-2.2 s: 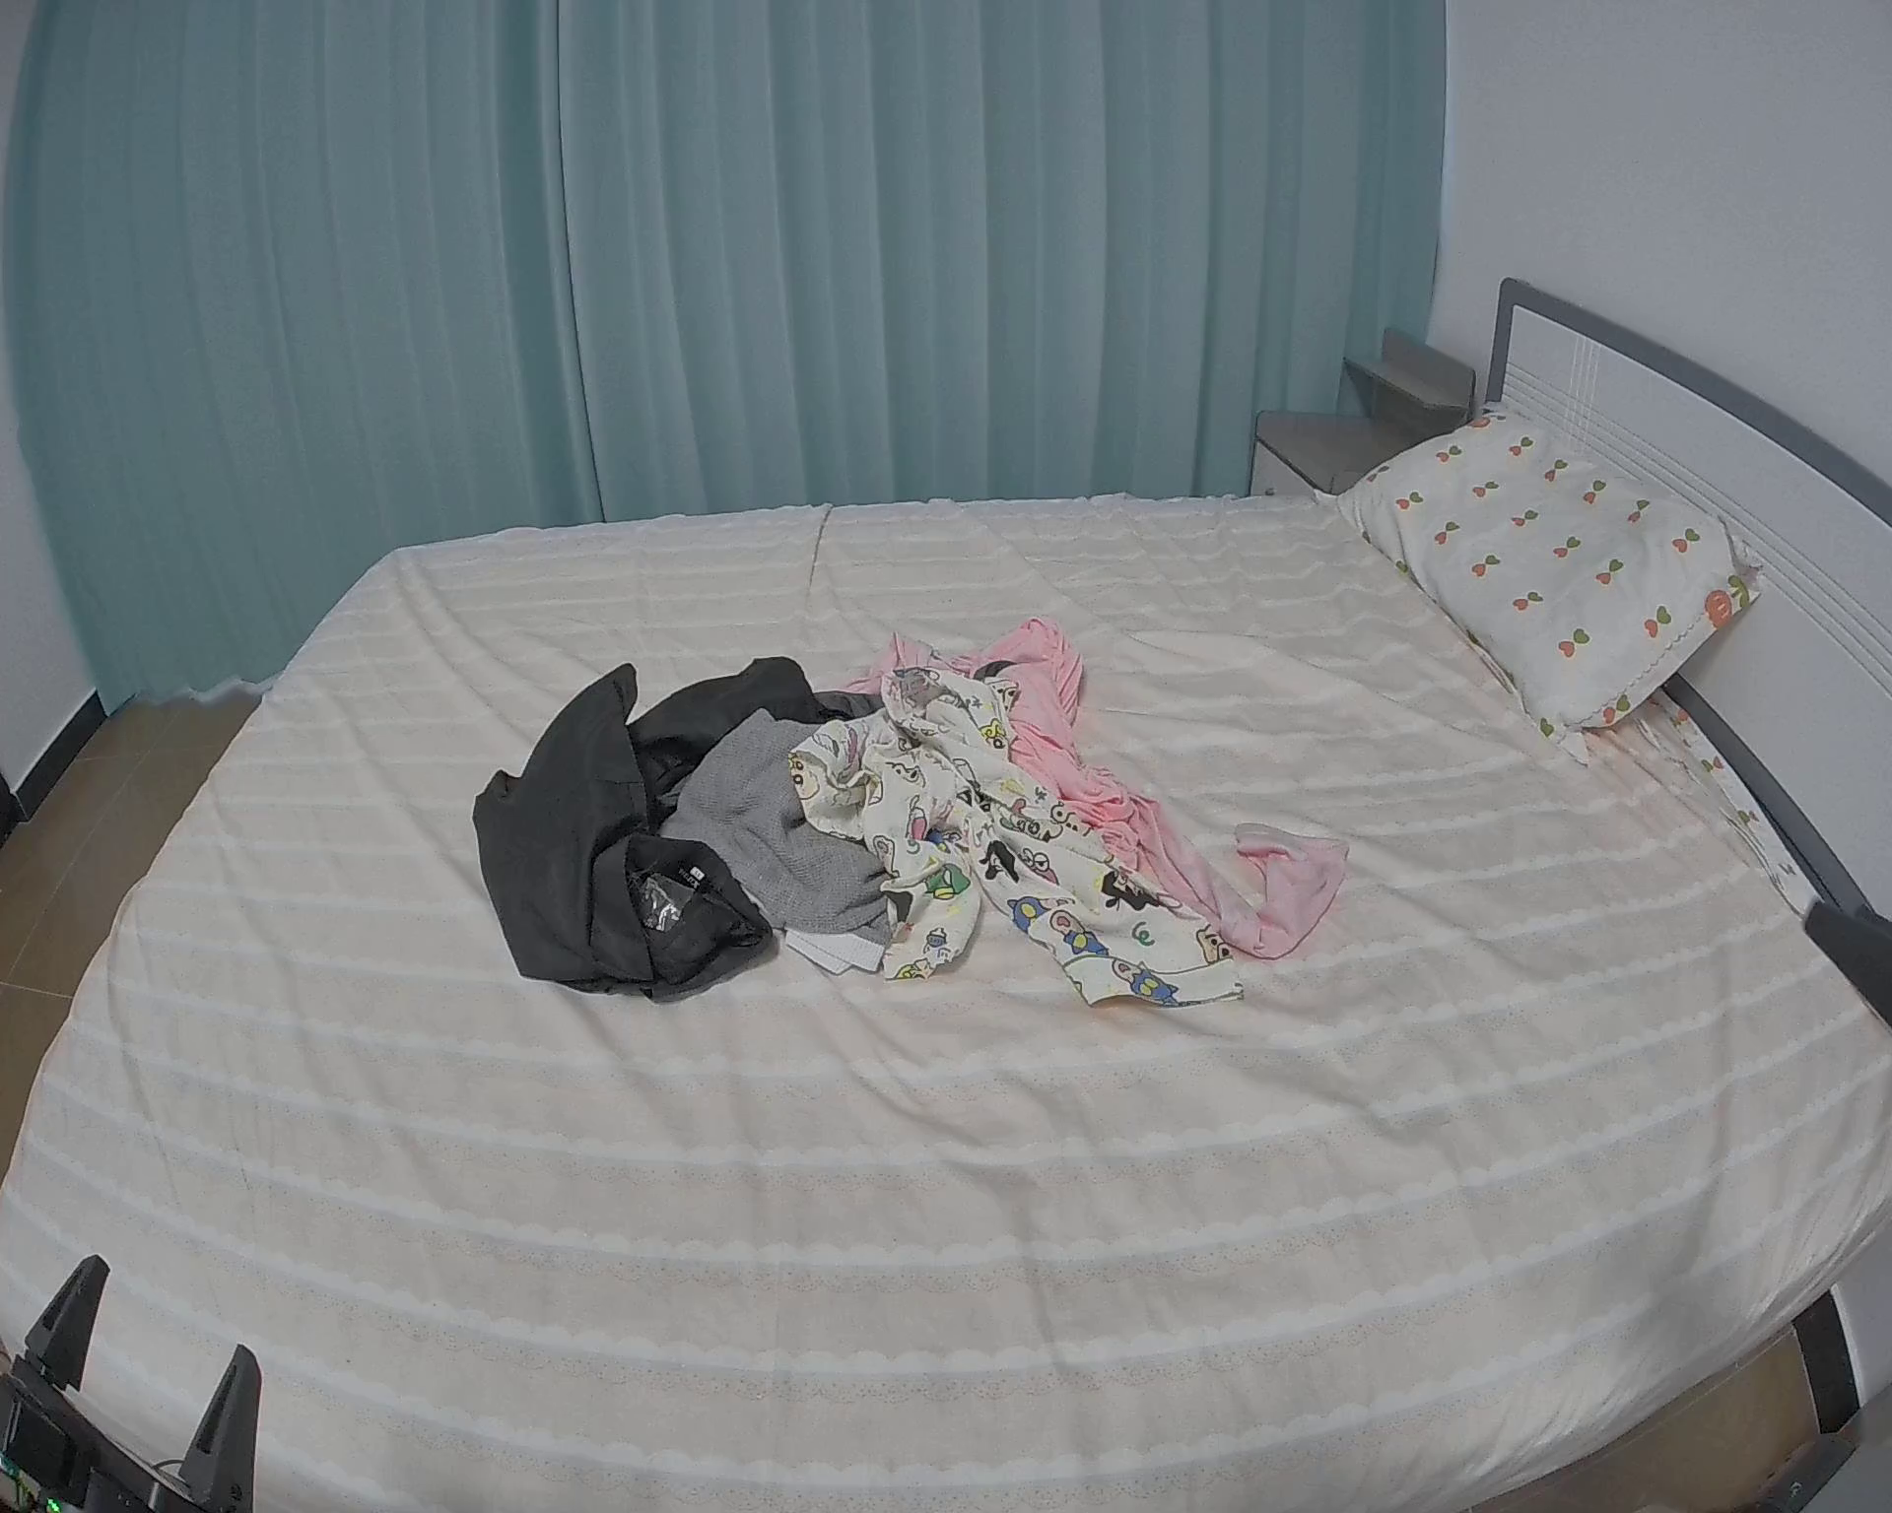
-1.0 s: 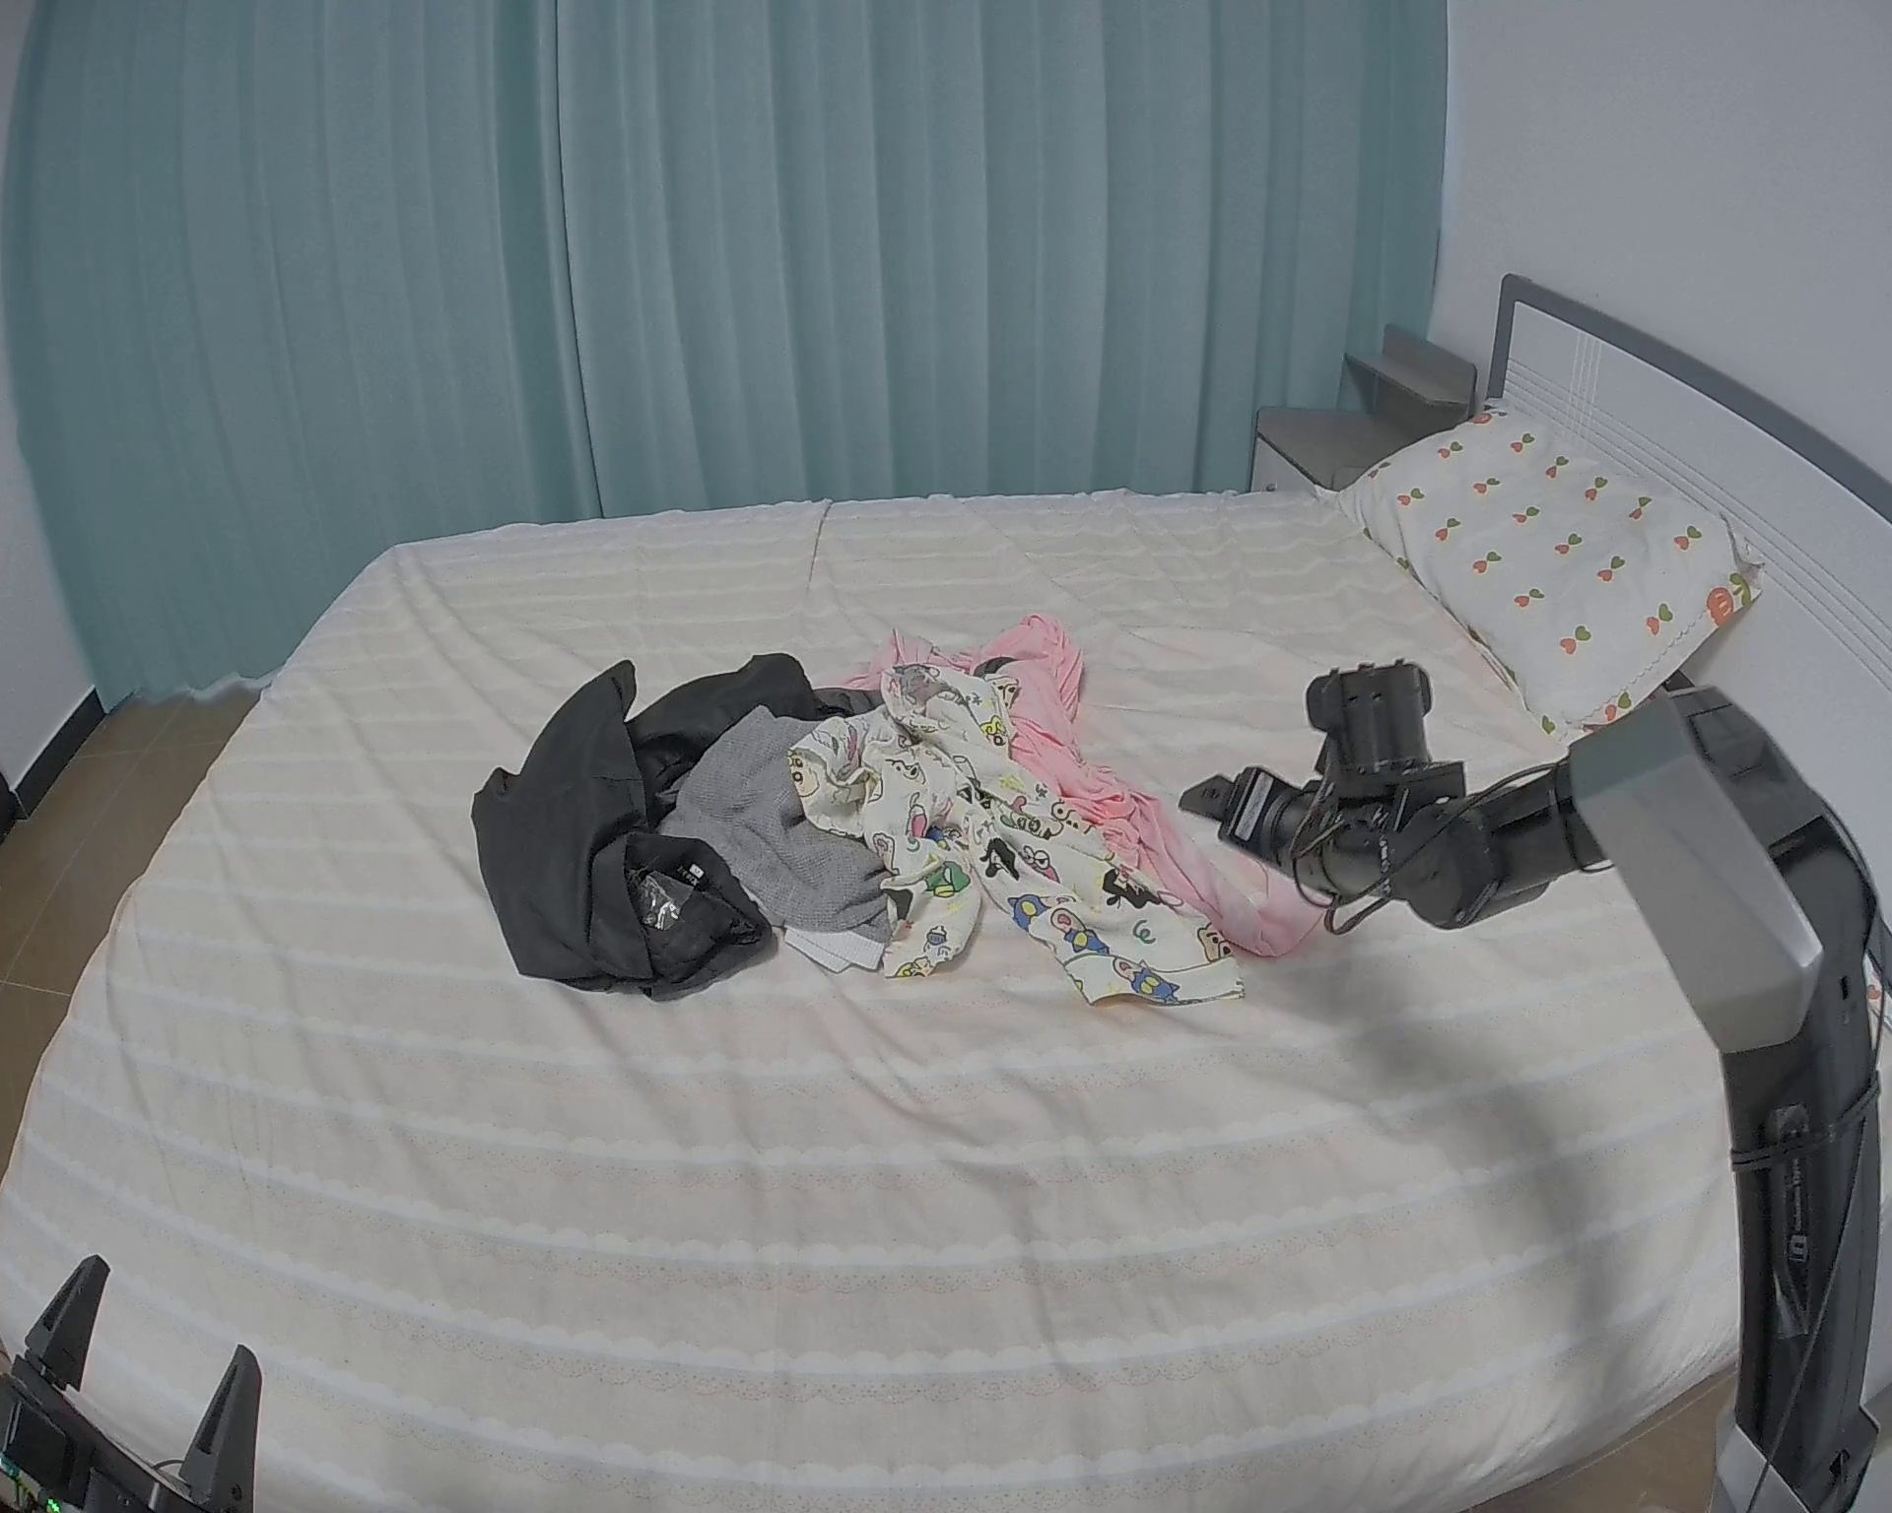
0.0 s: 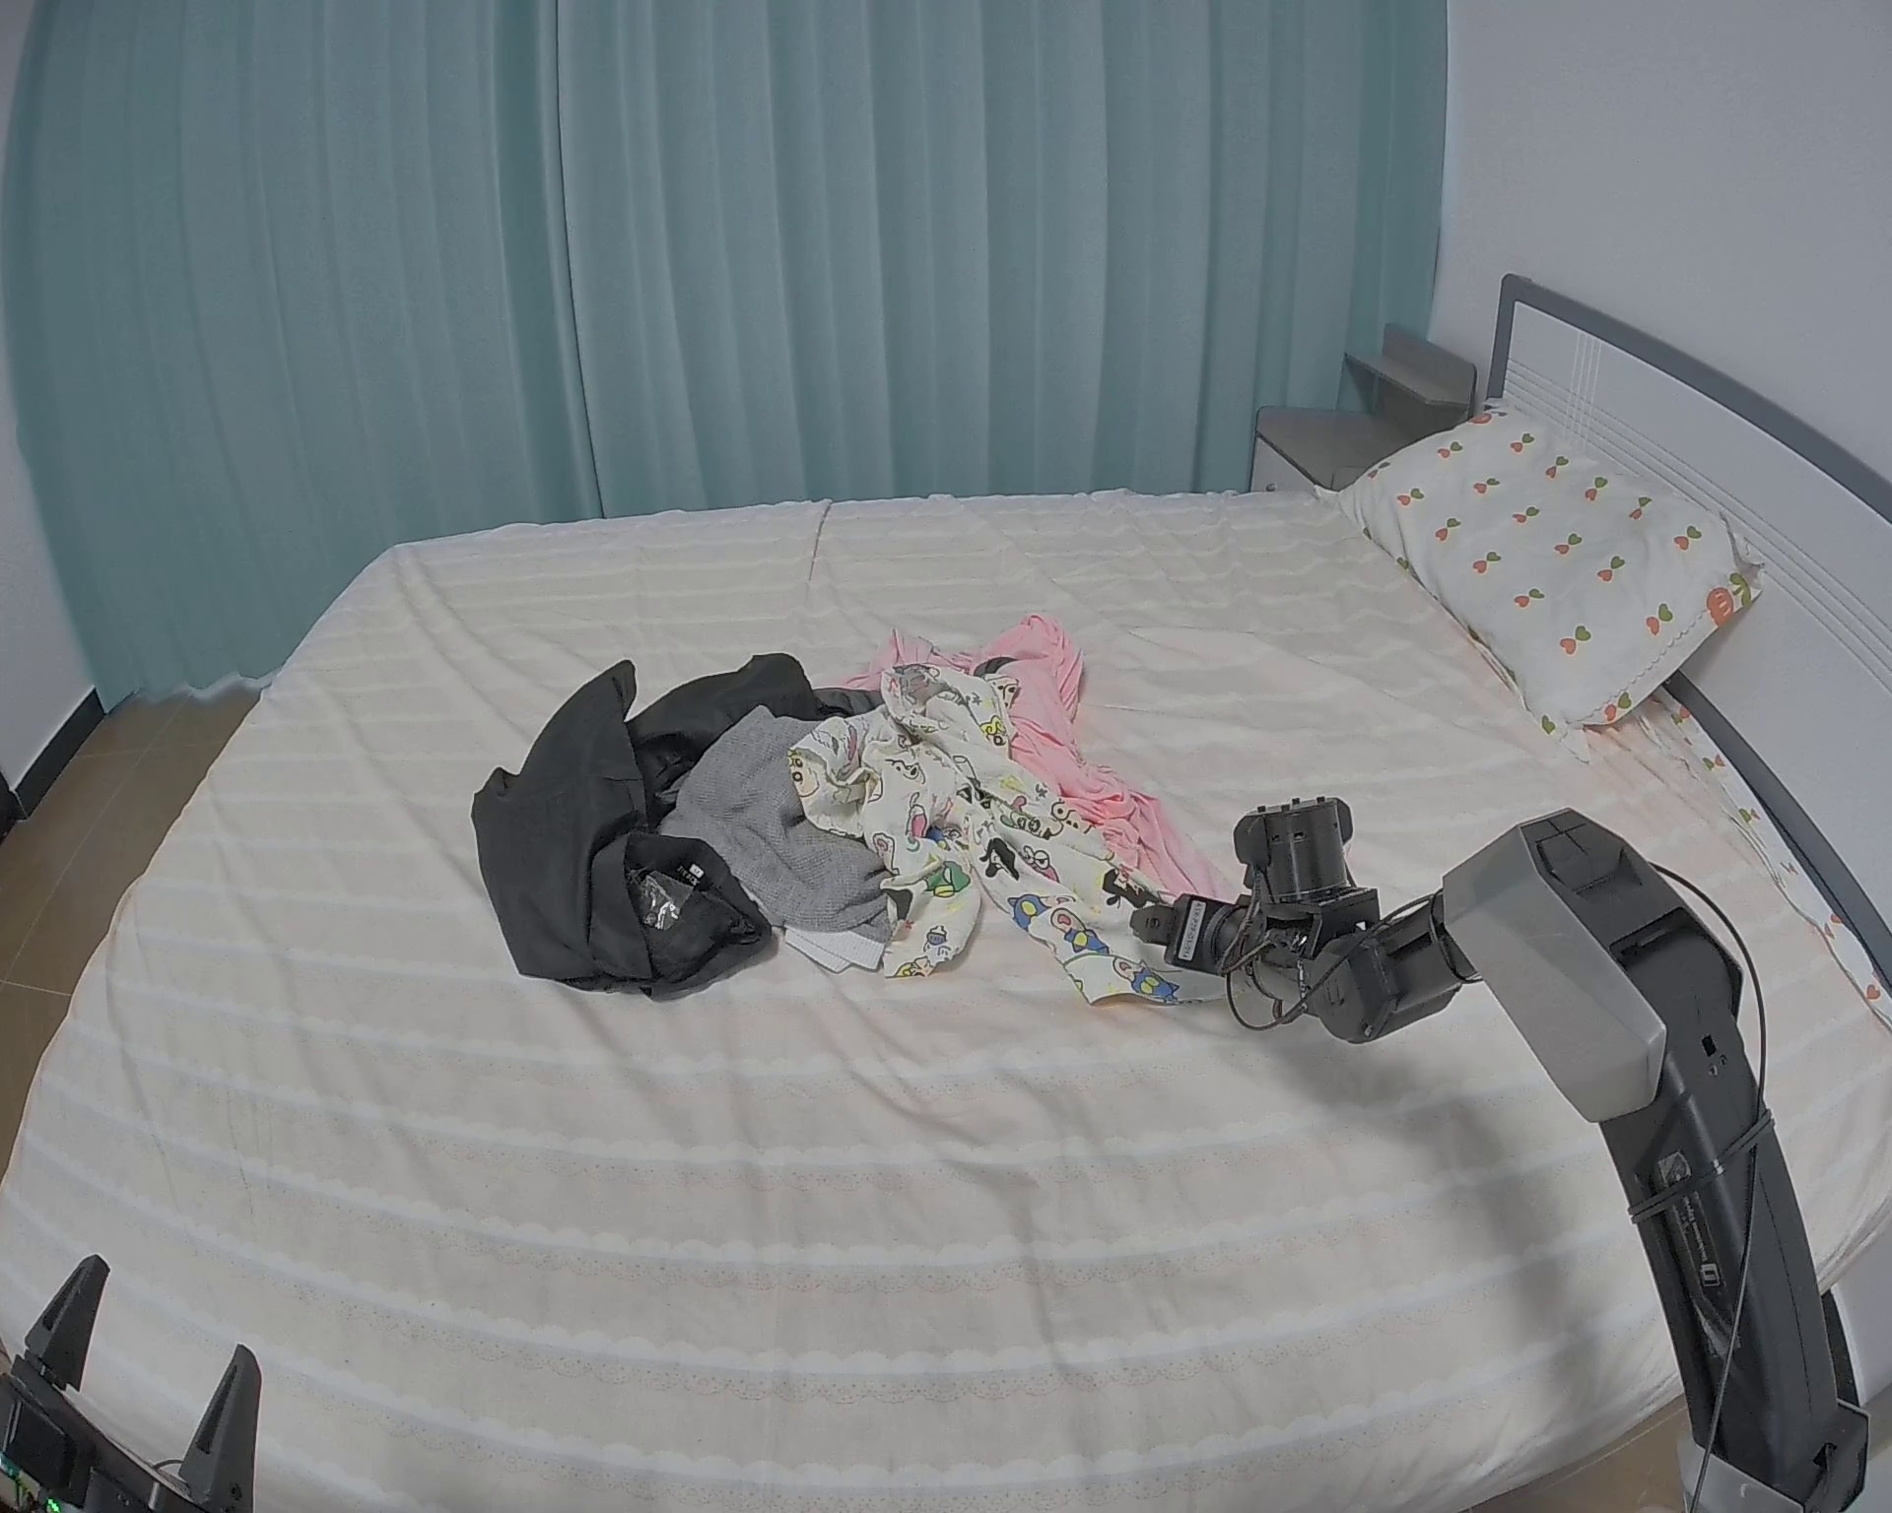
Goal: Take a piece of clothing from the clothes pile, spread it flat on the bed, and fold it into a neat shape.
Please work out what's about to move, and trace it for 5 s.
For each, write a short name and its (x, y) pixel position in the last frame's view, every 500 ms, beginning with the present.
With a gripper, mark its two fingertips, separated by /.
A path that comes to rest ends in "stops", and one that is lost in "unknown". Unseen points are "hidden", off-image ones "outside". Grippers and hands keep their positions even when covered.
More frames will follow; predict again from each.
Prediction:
cartoon-print pajama shirt: (993, 833) (993, 835) (993, 836) (993, 850) (1010, 892) (1016, 913) (1017, 916) (1017, 917) (1017, 918) (1022, 923) (1032, 931)
robot's right gripper: (1136, 921)/(1238, 945) (1105, 961)/(1210, 975) (1143, 977)/(1150, 978) (1172, 1025)/(1179, 1026) (1234, 1146)/(1241, 1146) (1166, 1145)/(1277, 1135) (1128, 1125)/(1232, 1115) (1141, 1104)/(1240, 1099) (1163, 1114)/(1169, 1114) (1168, 1025)/(1172, 1025) (1177, 874)/(1180, 874)

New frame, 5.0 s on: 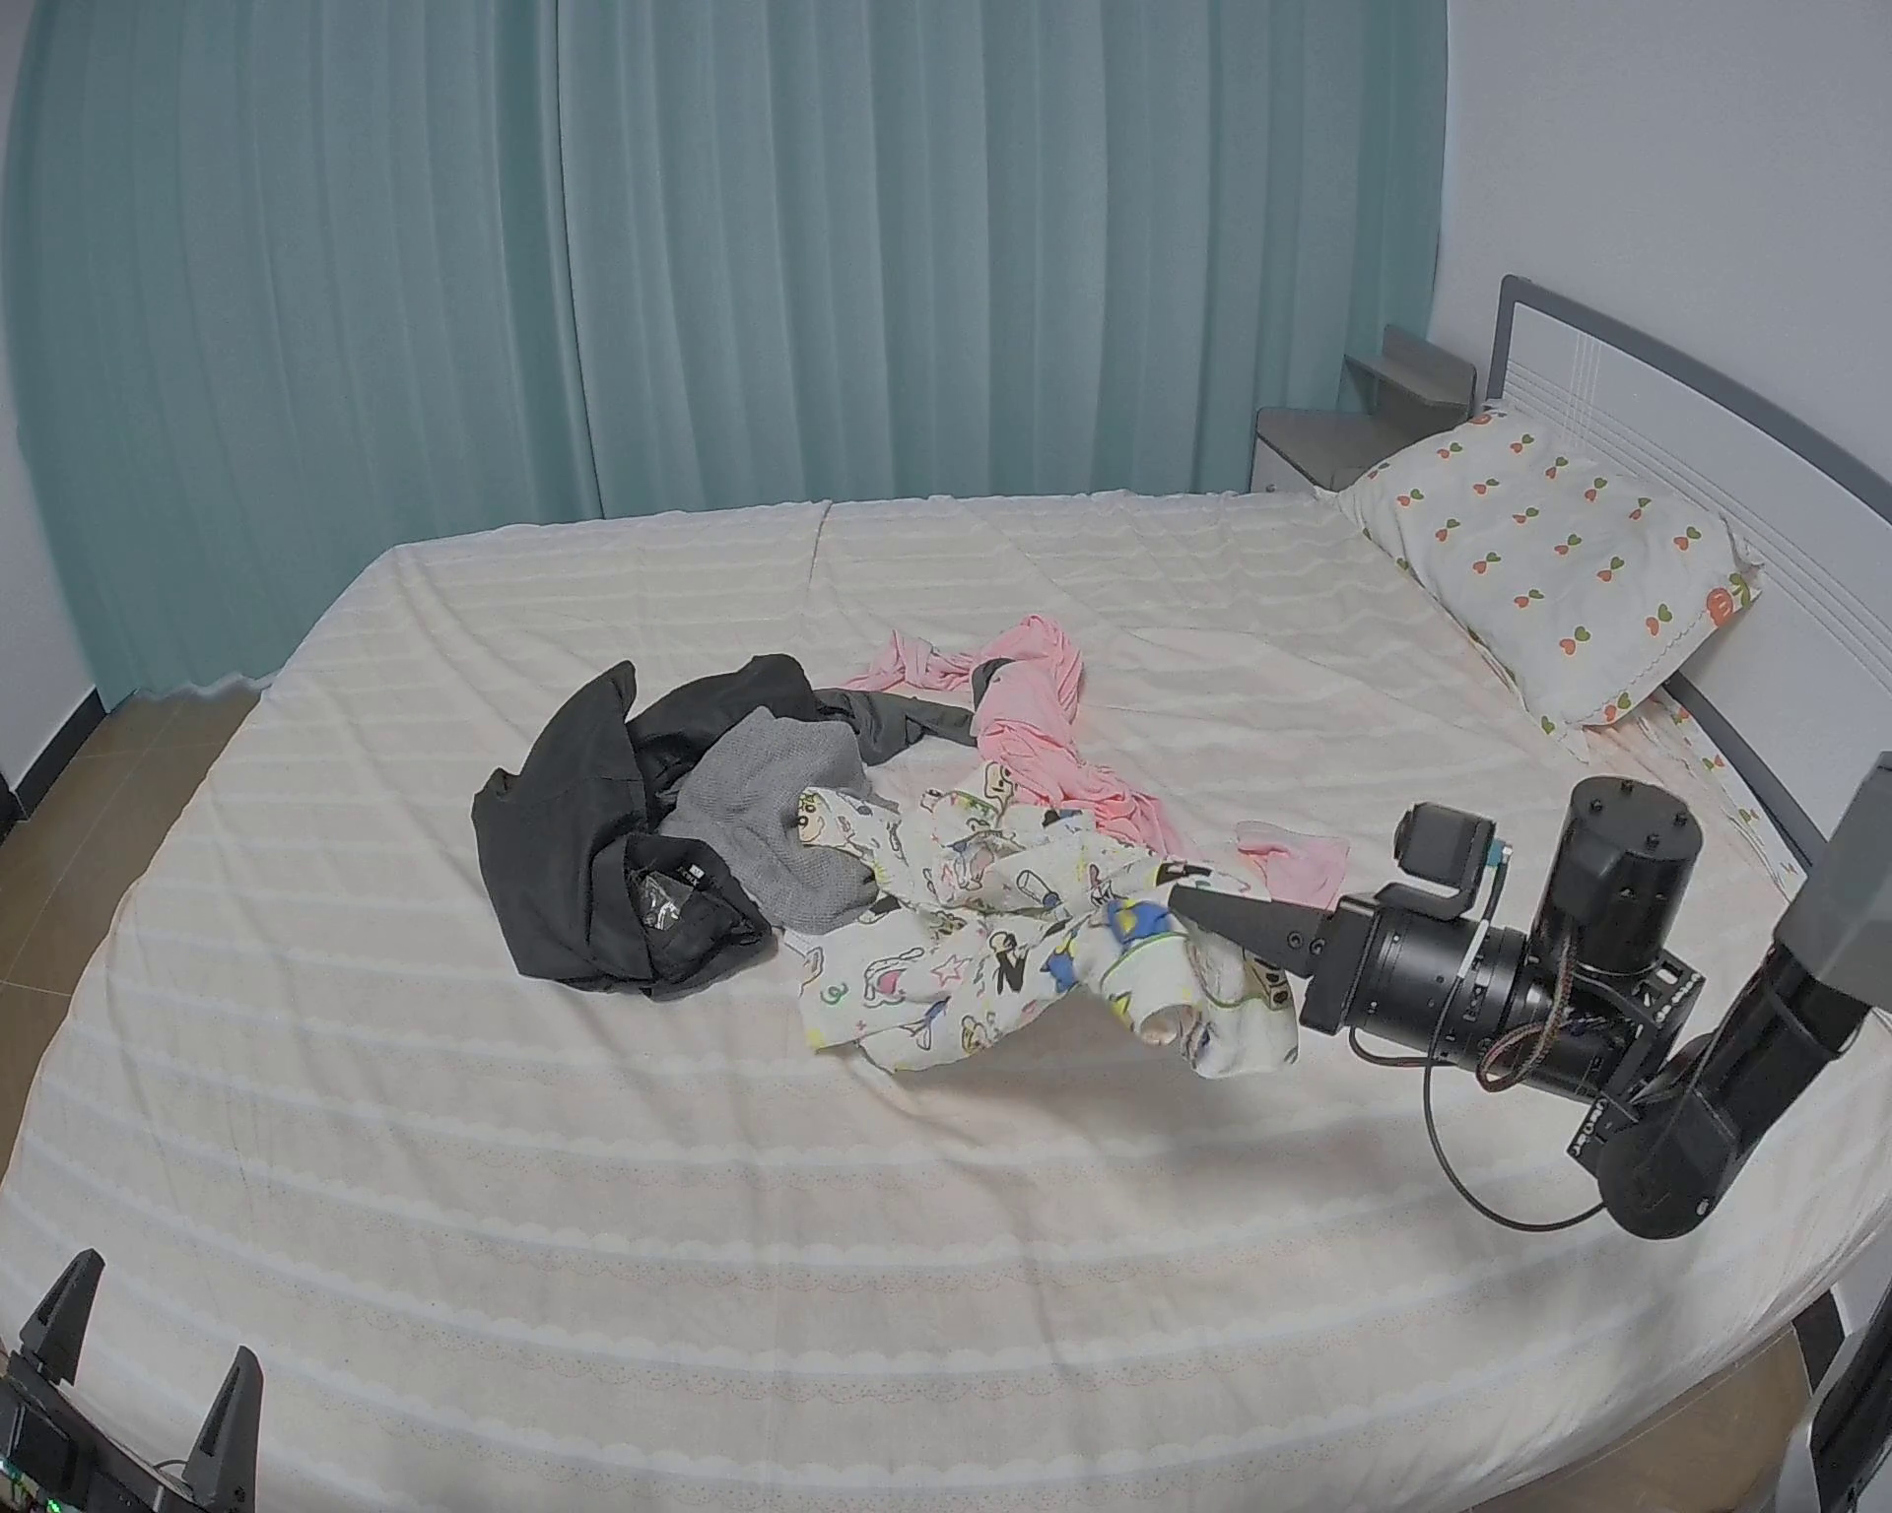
cartoon-print pajama shirt: (1032, 931) (1022, 918) (1011, 872) (976, 886) (982, 901) (999, 931) (989, 931) (985, 930) (1005, 930) (1032, 940) (1094, 1043)
robot's left gripper: (102, 1257)/(246, 1349) (118, 1074)/(228, 1199) (478, 1007)/(612, 1111) (766, 1062)/(932, 1126) (751, 1113)/(918, 1160) (737, 1086)/(901, 1109) (743, 1012)/(909, 1019) (730, 1109)/(889, 1136) (733, 1152)/(885, 1177) (782, 1169)/(831, 1174) (720, 1059)/(727, 1058)
robot's right gripper: (1177, 874)/(1180, 874) (1120, 707)/(1123, 708) (1000, 497)/(1004, 500) (876, 396)/(883, 400) (955, 446)/(961, 450) (992, 495)/(997, 498) (961, 511)/(966, 514) (963, 474)/(969, 478) (1000, 473)/(1005, 477) (1079, 501)/(1083, 505) (1291, 689)/(1295, 691)

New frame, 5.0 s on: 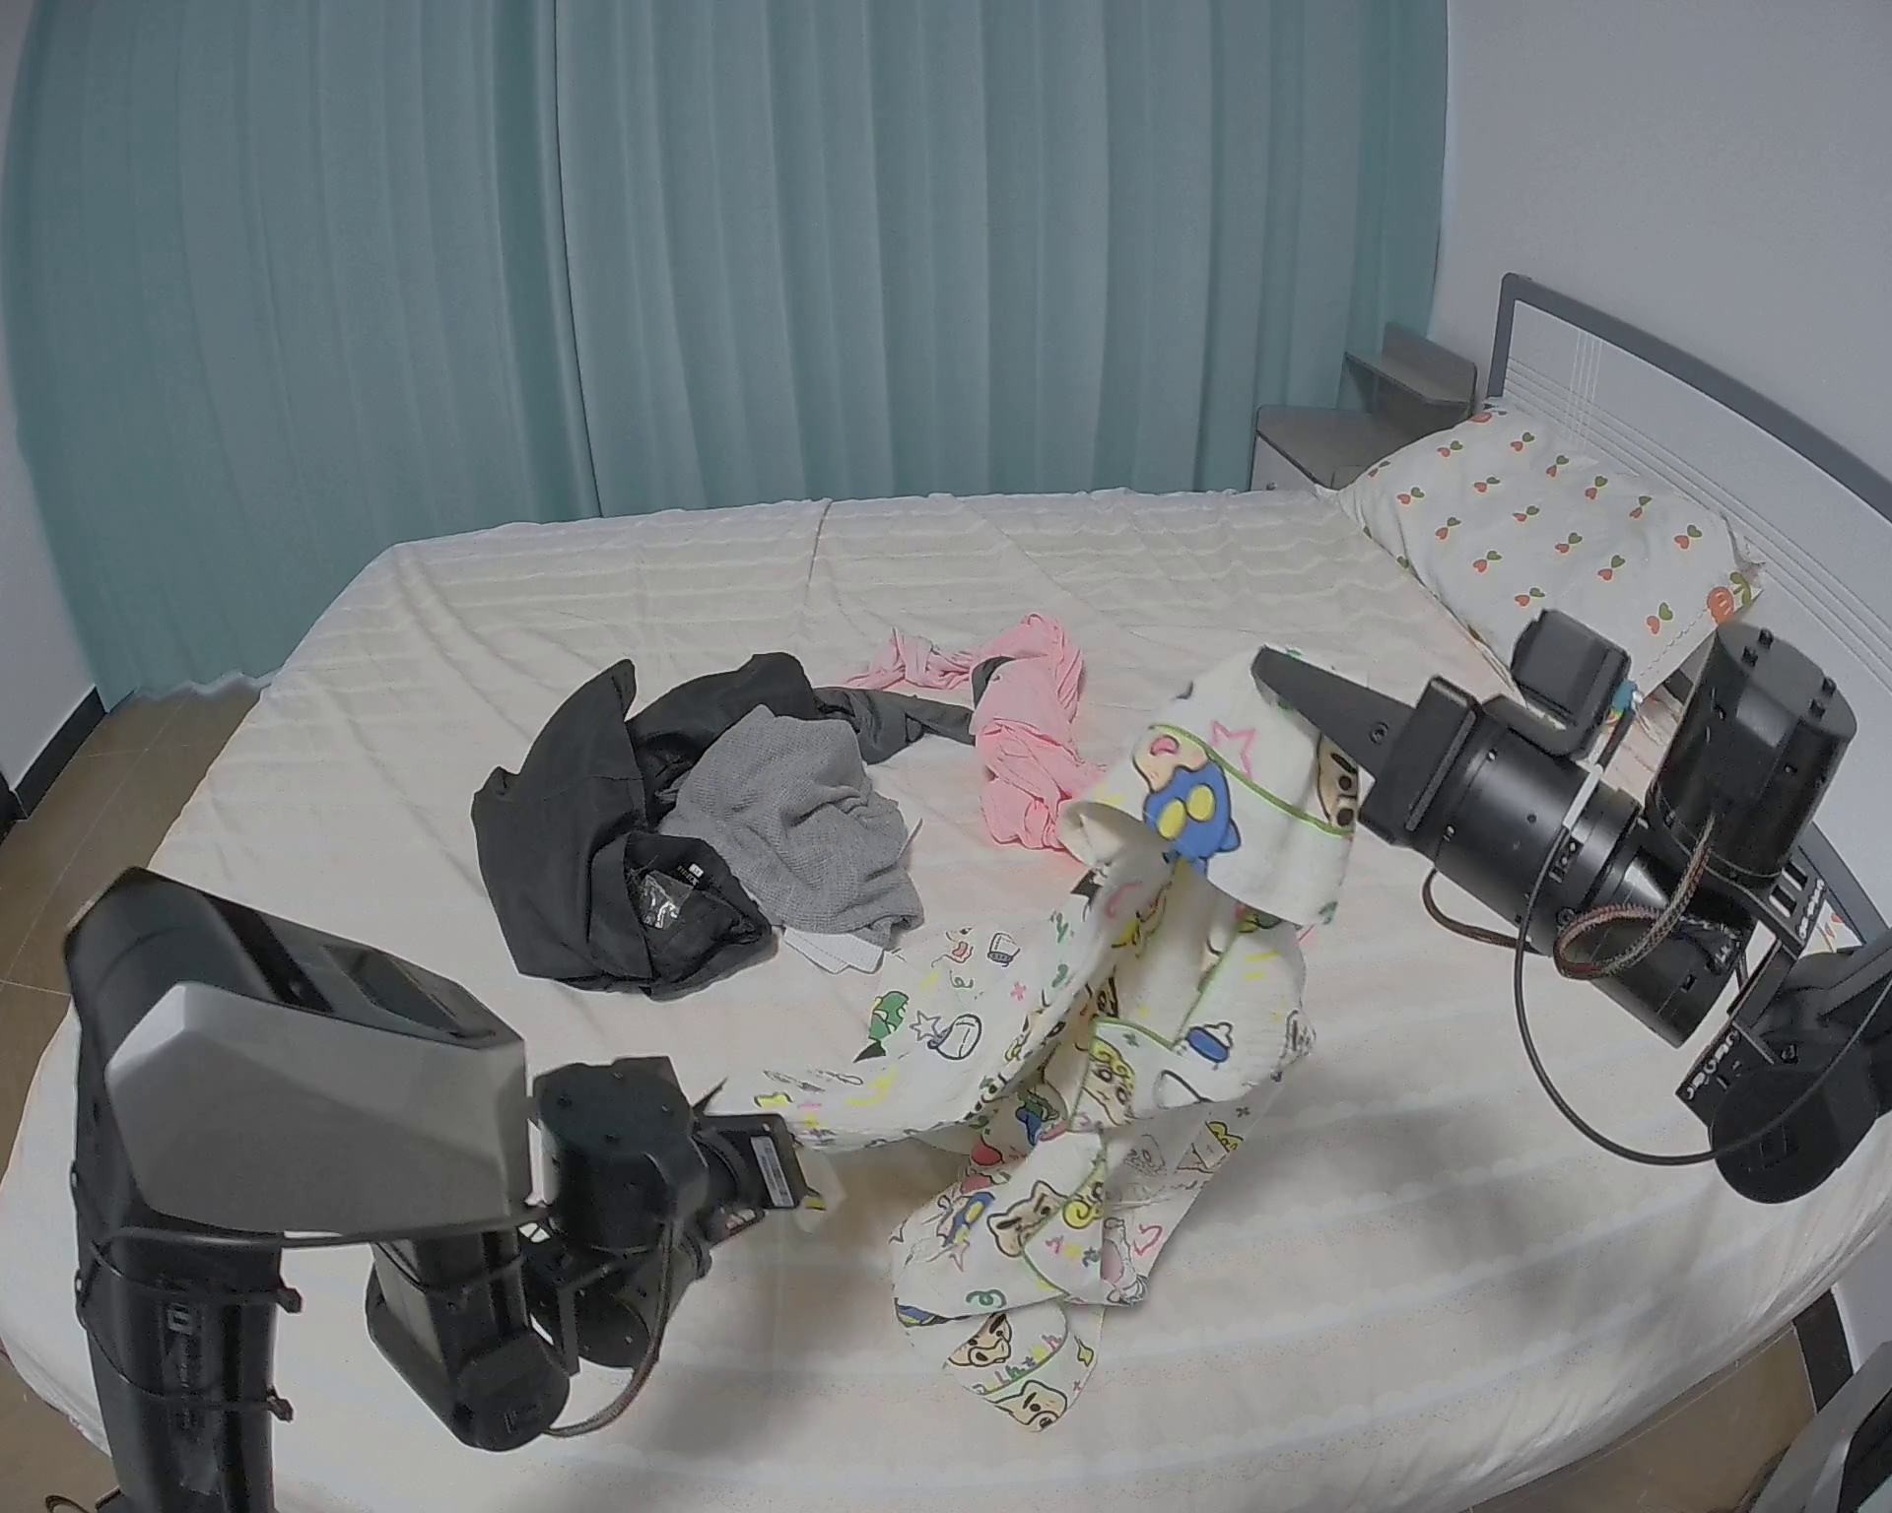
cartoon-print pajama shirt: (1094, 1043) (1076, 884) (1058, 724) (1045, 858) (1053, 908) (1054, 910) (1057, 912) (1046, 901) (998, 892) (951, 892) (936, 900)
robot's left gripper: (720, 1059)/(727, 1058) (644, 756)/(651, 754) (543, 588)/(550, 584) (547, 747)/(552, 743) (571, 788)/(578, 785) (574, 792)/(580, 789) (584, 800)/(590, 797) (552, 782)/(558, 779) (469, 736)/(475, 732) (385, 725)/(390, 721) (370, 739)/(375, 735)
robot's right gripper: (1291, 689)/(1295, 691) (1358, 618)/(1362, 621) (1476, 359)/(1480, 363) (1453, 516)/(1455, 522) (1423, 555)/(1425, 559) (1443, 537)/(1445, 542) (1442, 541)/(1444, 546) (1435, 546)/(1437, 551) (1376, 543)/(1379, 547) (1343, 551)/(1346, 555) (1314, 548)/(1318, 552)

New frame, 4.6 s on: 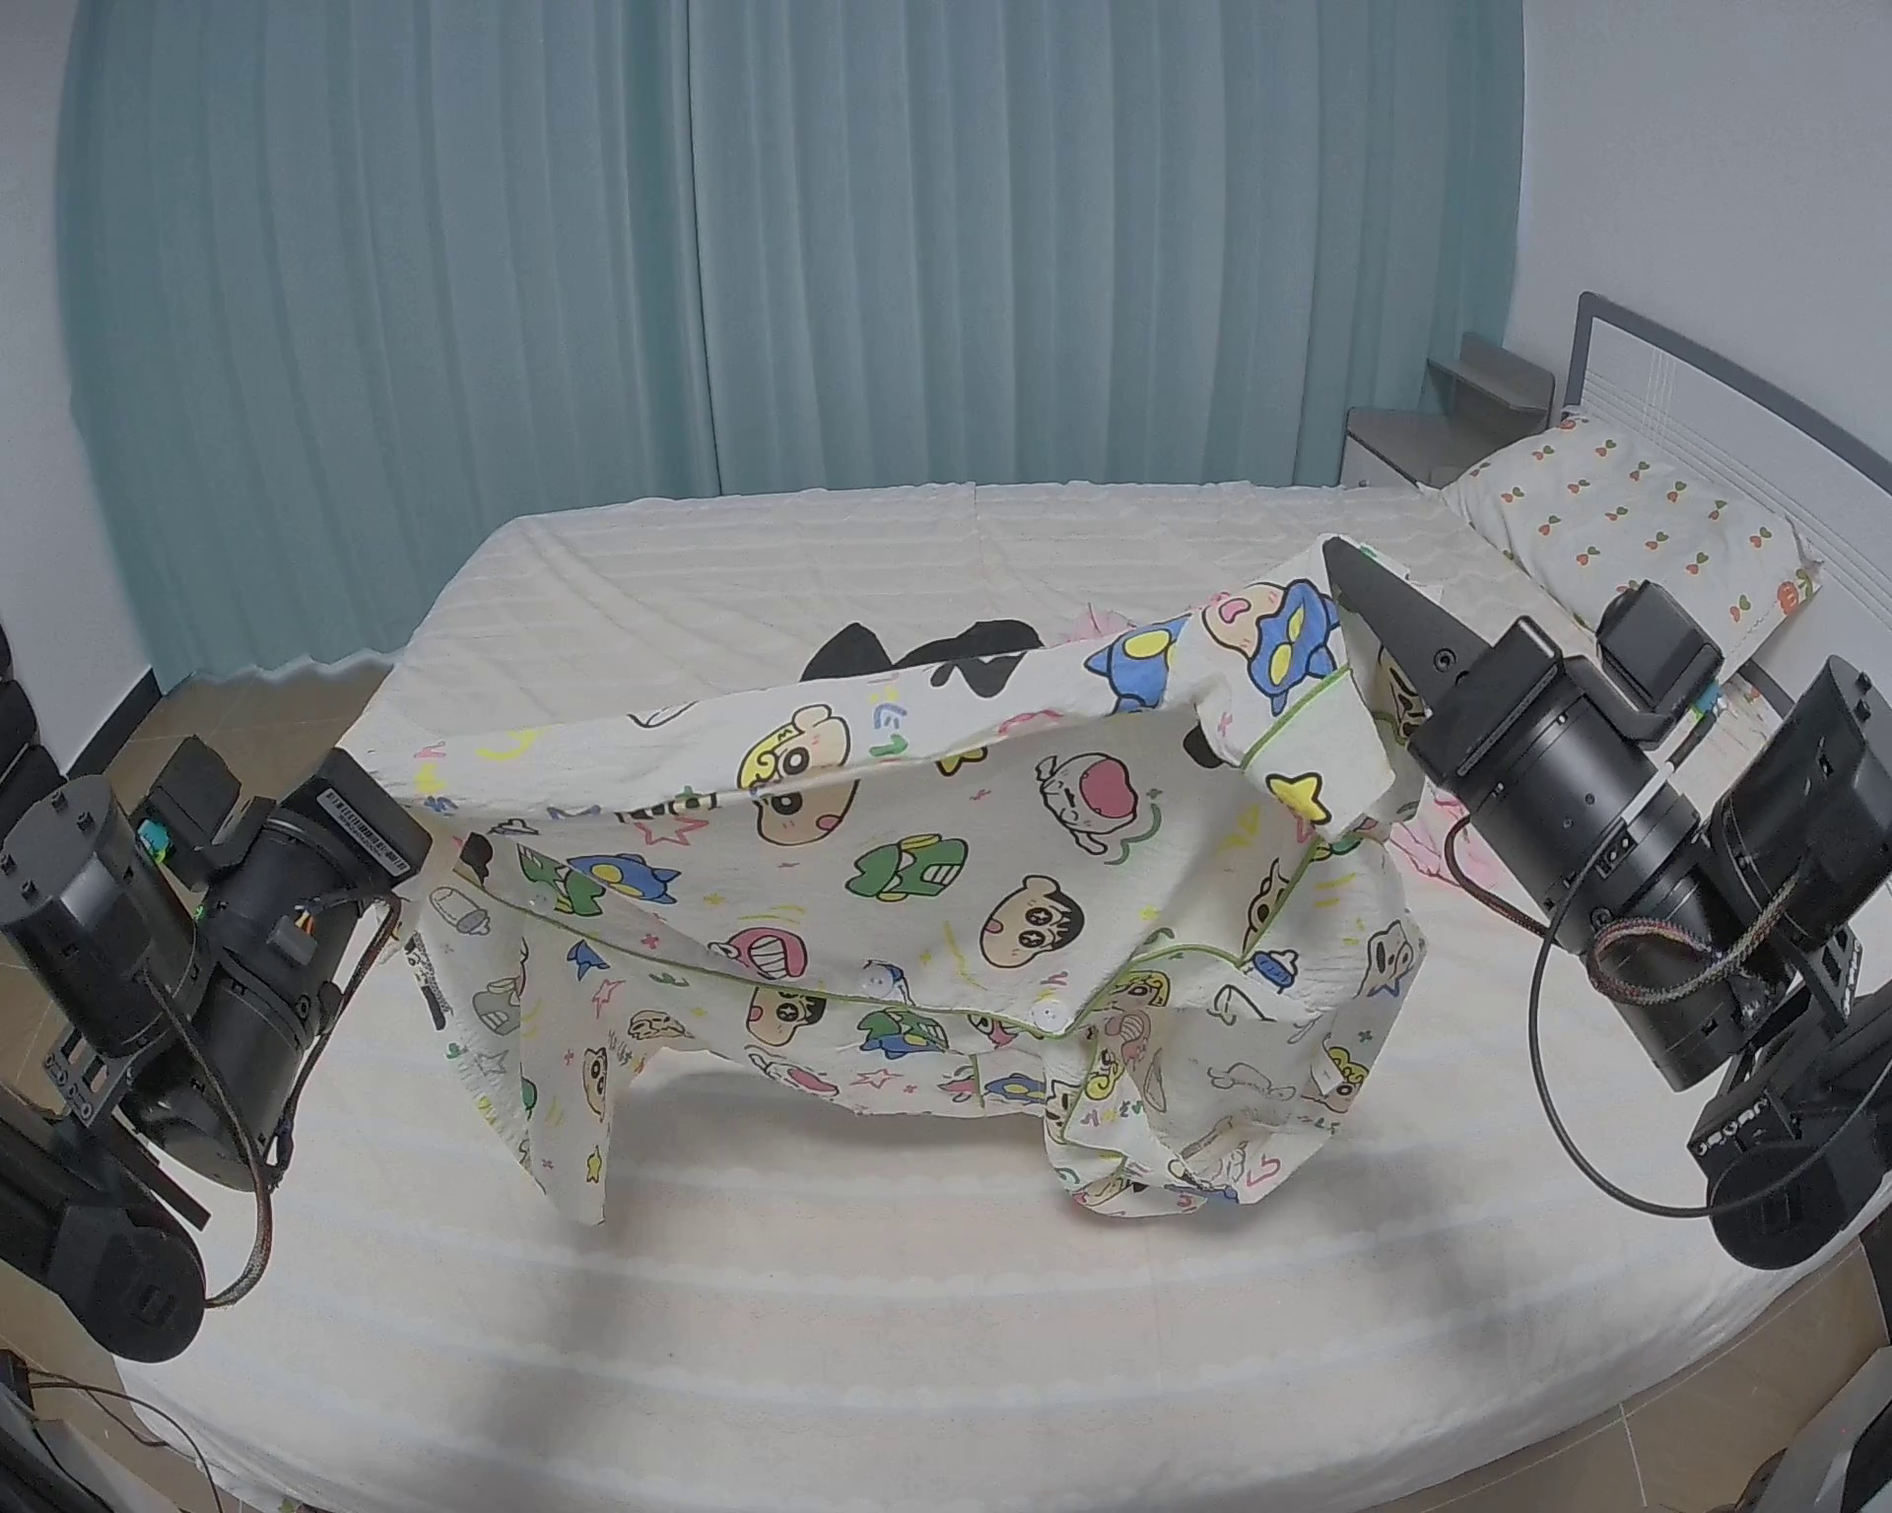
cartoon-print pajama shirt: (943, 892) (934, 901) (940, 937) (960, 948) (984, 975) (982, 968) (998, 1002) (993, 1044) (1016, 1048) (1041, 1053) (1028, 1092)
robot's left gripper: (377, 730)/(383, 726) (371, 743)/(376, 738) (377, 807)/(382, 804) (347, 822)/(352, 818) (305, 818)/(310, 815) (278, 842)/(283, 839) (269, 882)/(275, 879) (182, 866)/(186, 864) (231, 872)/(235, 869) (434, 885)/(441, 883) (581, 830)/(588, 828)
robot's right gripper: (1332, 553)/(1336, 557) (1315, 556)/(1319, 559) (1334, 597)/(1338, 600) (1395, 620)/(1398, 622) (1508, 561)/(1509, 563) (1552, 556)/(1552, 558) (1625, 586)/(1623, 588) (1712, 577)/(1707, 578) (1677, 511)/(1675, 514) (1493, 595)/(1496, 597) (1386, 644)/(1391, 645)

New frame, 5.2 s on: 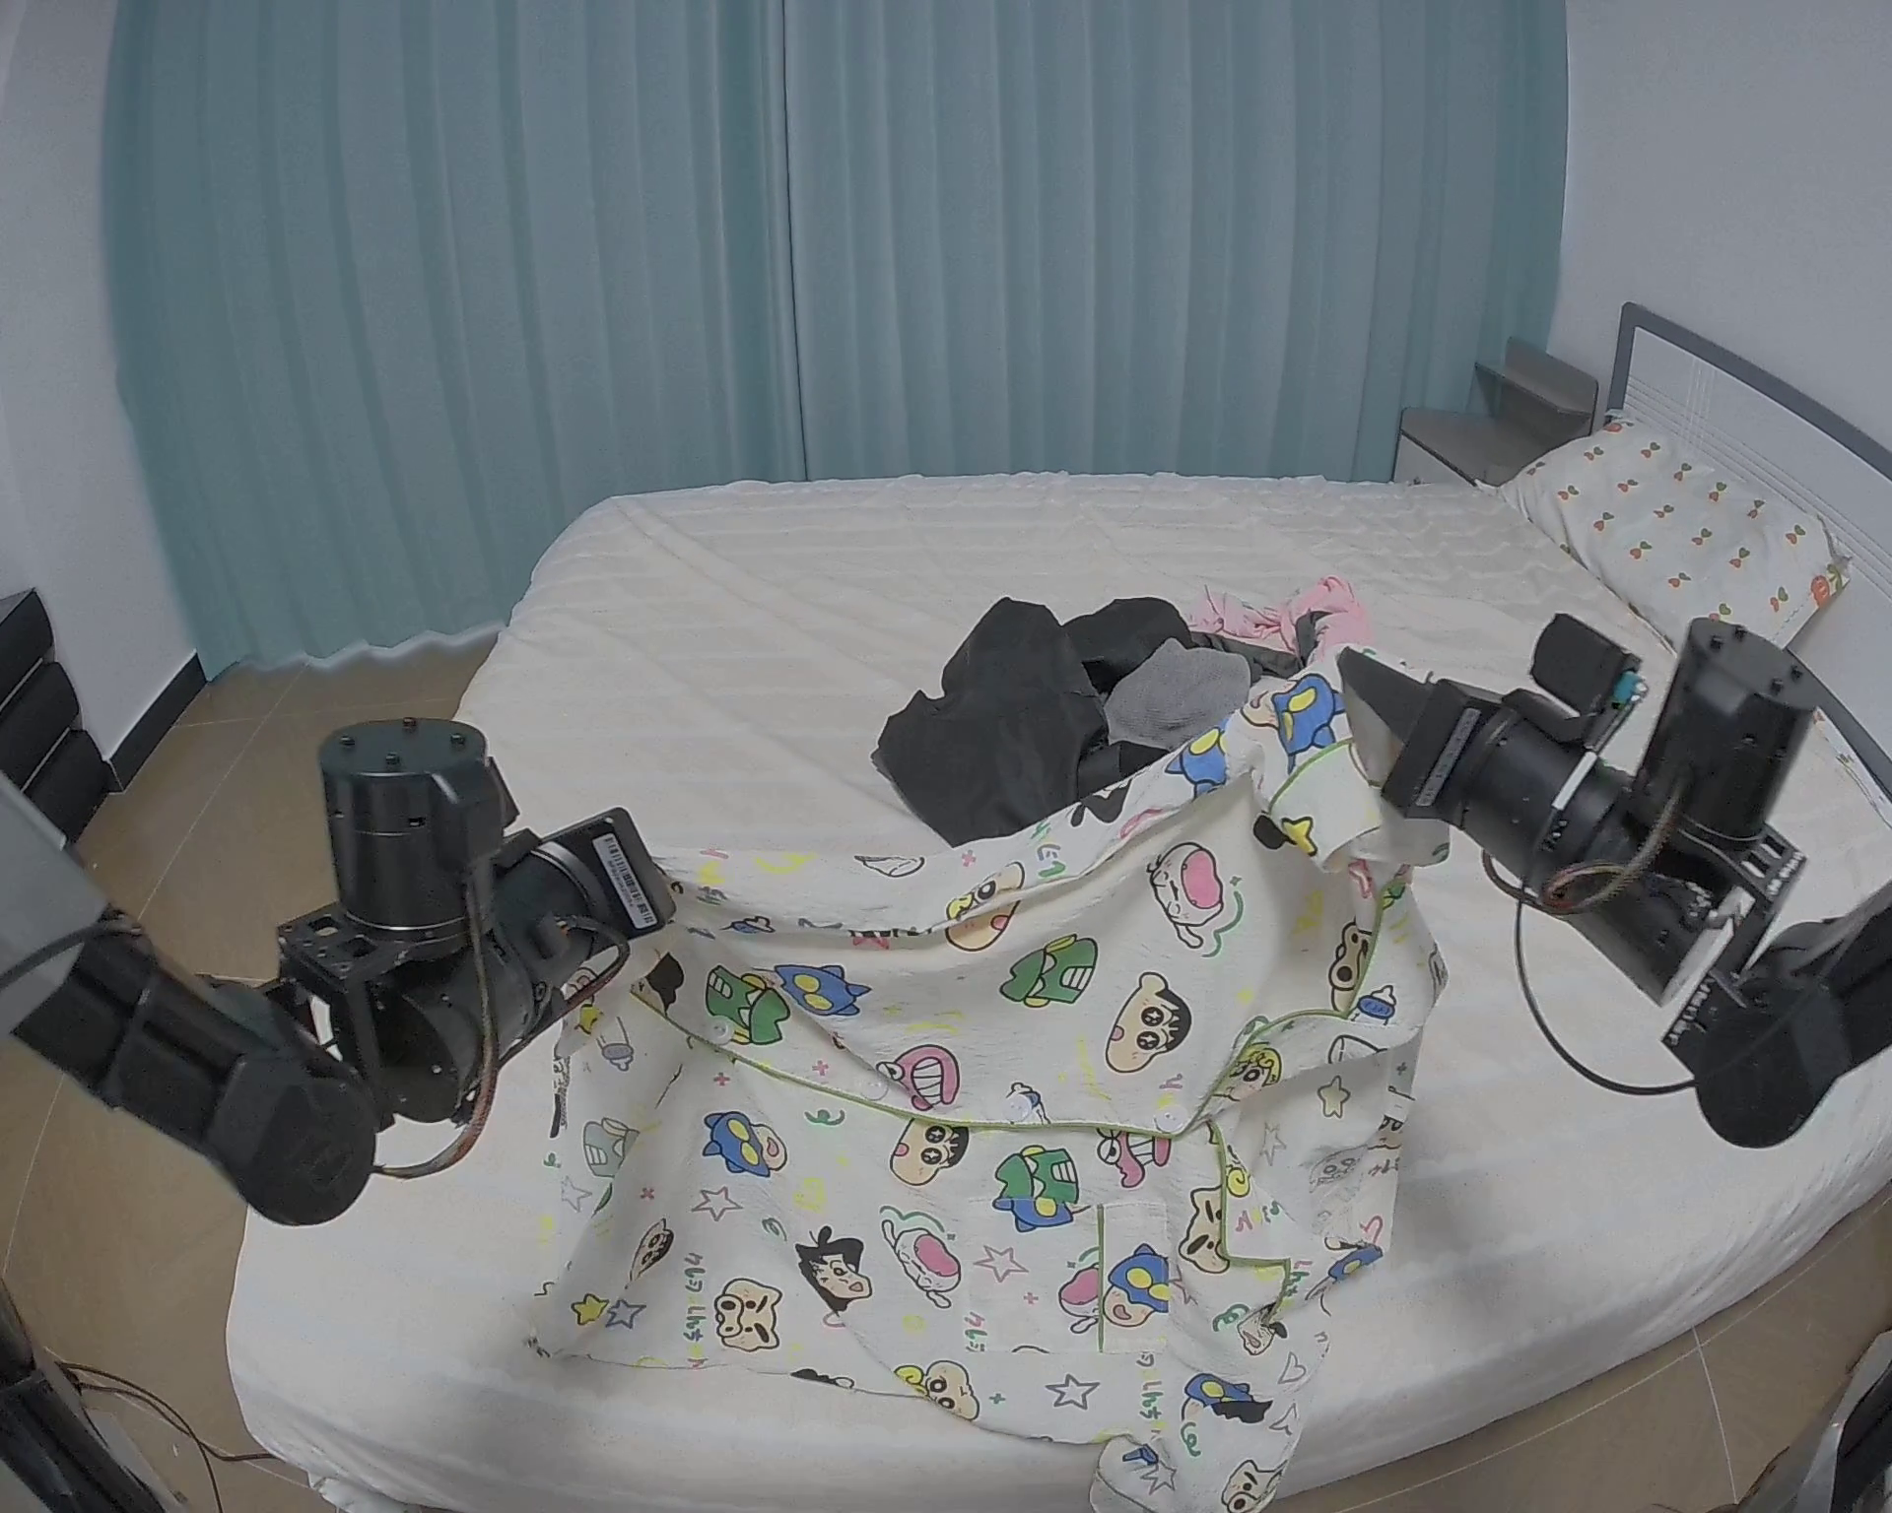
cartoon-print pajama shirt: (1014, 1114) (983, 1164) (962, 1187) stops
robot's left gripper: (623, 846)/(629, 843) (696, 908)/(701, 906) (616, 943)/(722, 899) (536, 935)/(635, 884) (495, 939)/(589, 885) (499, 965)/(592, 906) (519, 1033)/(606, 959) (526, 1042)/(610, 964) (533, 1072)/(614, 990) (553, 1086)/(612, 982) (549, 1102)/(608, 998)
robot's right gripper: (1334, 670)/(1340, 672) (1228, 804)/(1232, 805) (1156, 805)/(1239, 863) (1249, 788)/(1299, 881) (1255, 837)/(1318, 919) (1285, 830)/(1341, 918) (1296, 776)/(1322, 886) (1305, 824)/(1351, 931) (1341, 997)/(1418, 1058) (1293, 1130)/(1380, 1145) (1267, 1124)/(1361, 1147)

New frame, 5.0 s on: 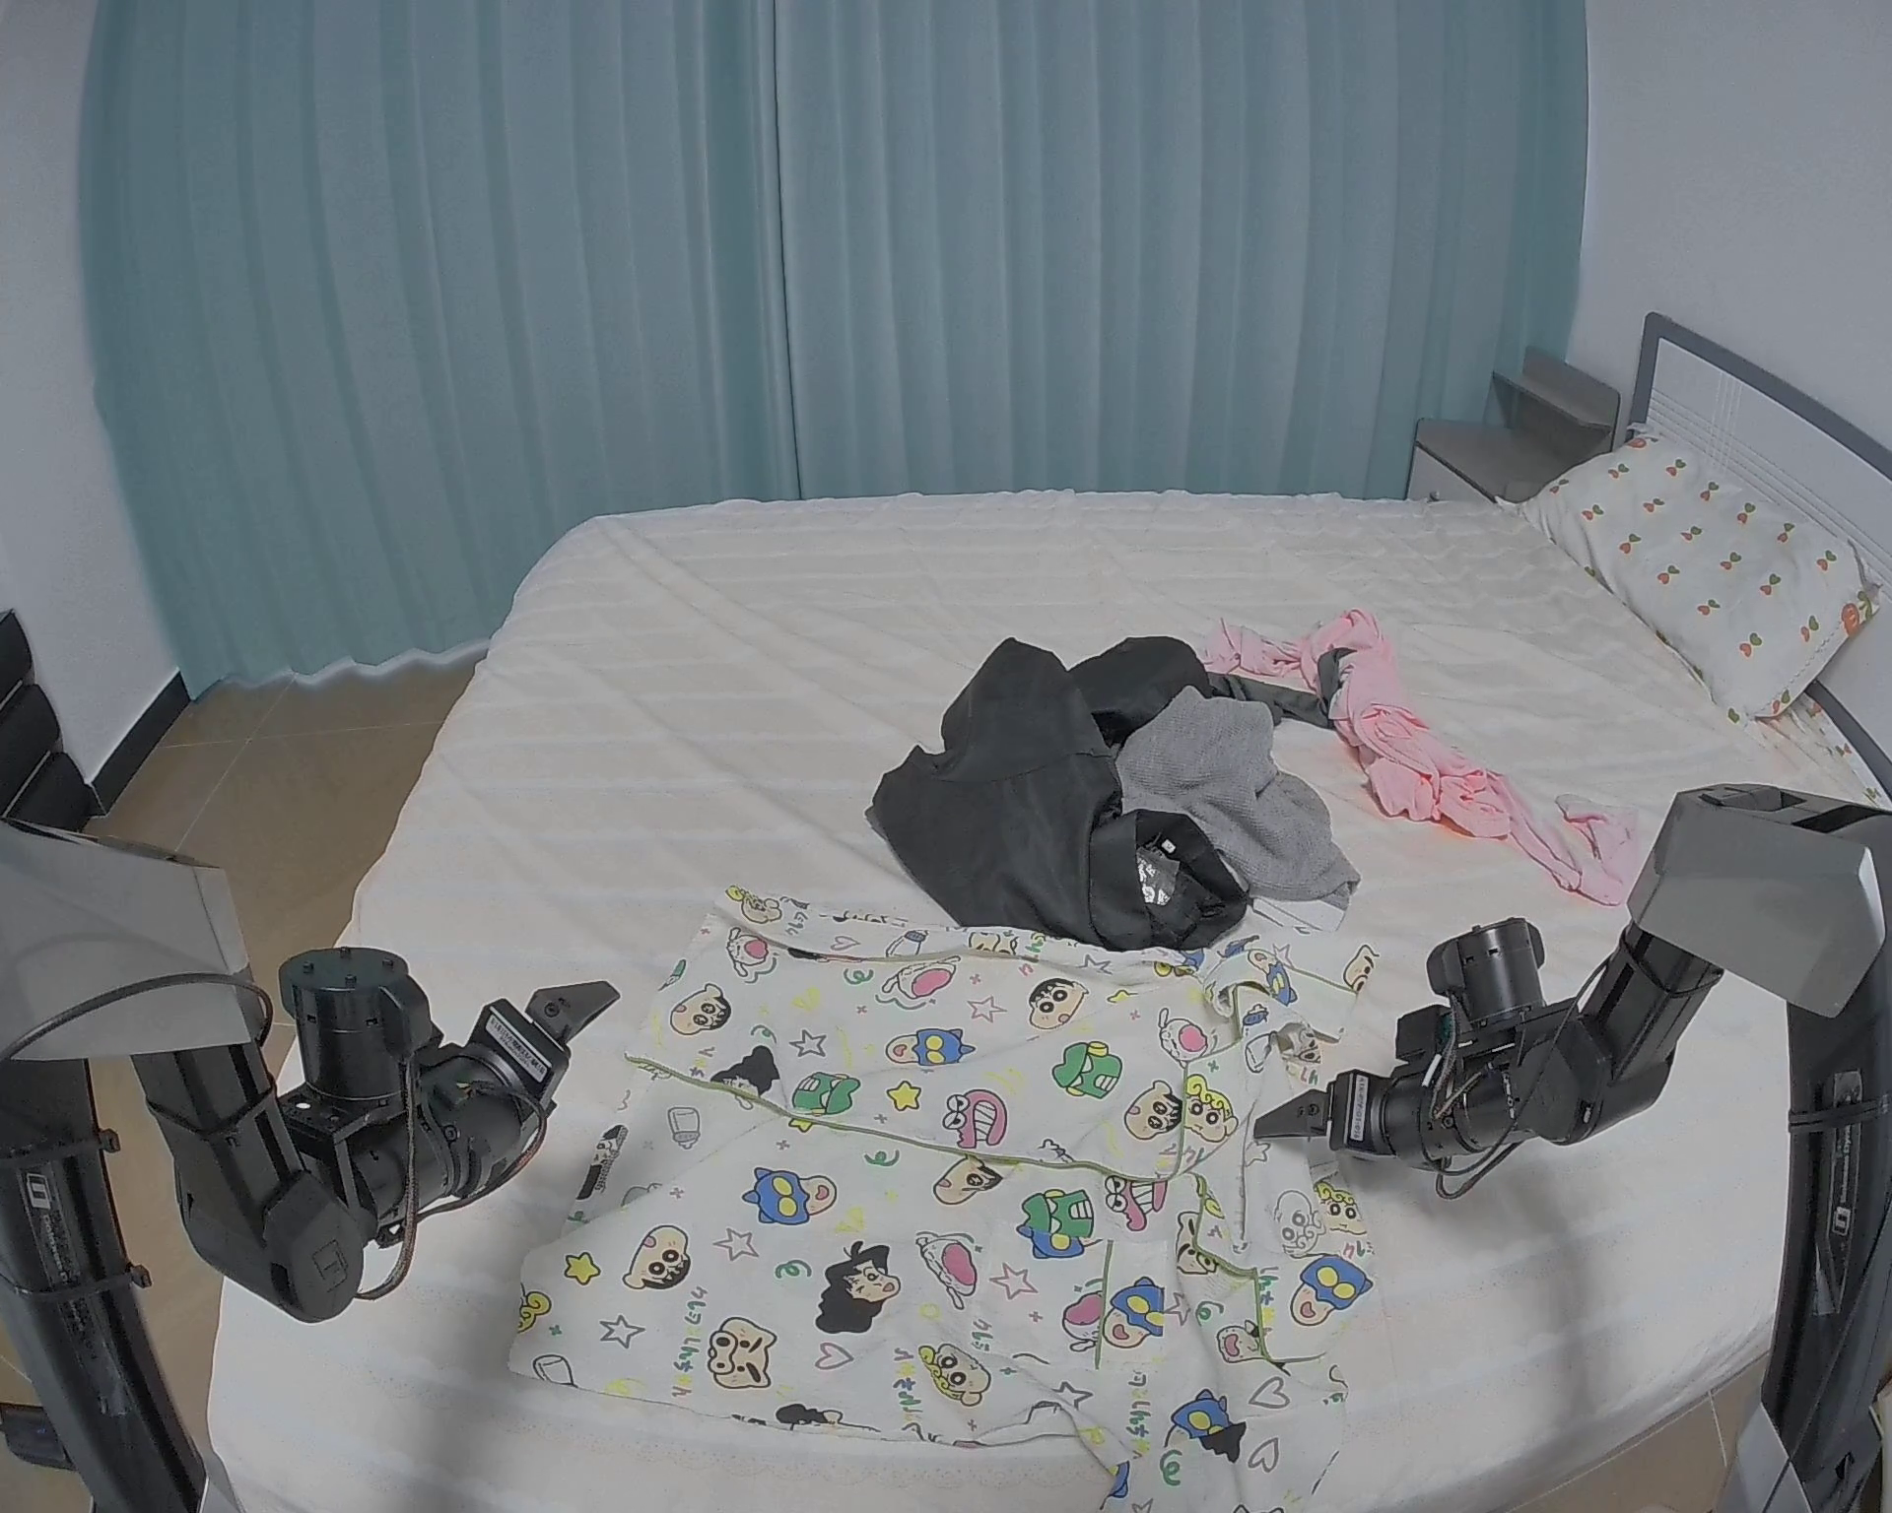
cartoon-print pajama shirt: (964, 1185) (964, 1185) (963, 1185) (961, 1185) (961, 1185) (975, 1183) (1010, 1180) (1029, 1179) (1032, 1179) (1032, 1179) (1032, 1122)
robot's left gripper: (549, 1102)/(608, 998) (548, 1105)/(608, 1001) (545, 1108)/(606, 1006) (545, 1112)/(606, 1009) (545, 1116)/(605, 1013) (546, 1119)/(607, 1017) (547, 1125)/(611, 1025) (558, 1147)/(631, 1054) (535, 1248)/(641, 1212) (517, 1280)/(622, 1245) (522, 1287)/(626, 1251)
robot's right gripper: (1267, 1124)/(1361, 1147) (1309, 1101)/(1403, 1122) (1265, 1128)/(1377, 1115) (1235, 1141)/(1349, 1128) (1206, 1158)/(1310, 1155) (1266, 1147)/(1272, 1148) (1386, 1127)/(1391, 1127) (1428, 1114)/(1450, 1113) (1411, 1109)/(1515, 1113) (1359, 1177)/(1463, 1197) (1273, 1315)/(1383, 1307)

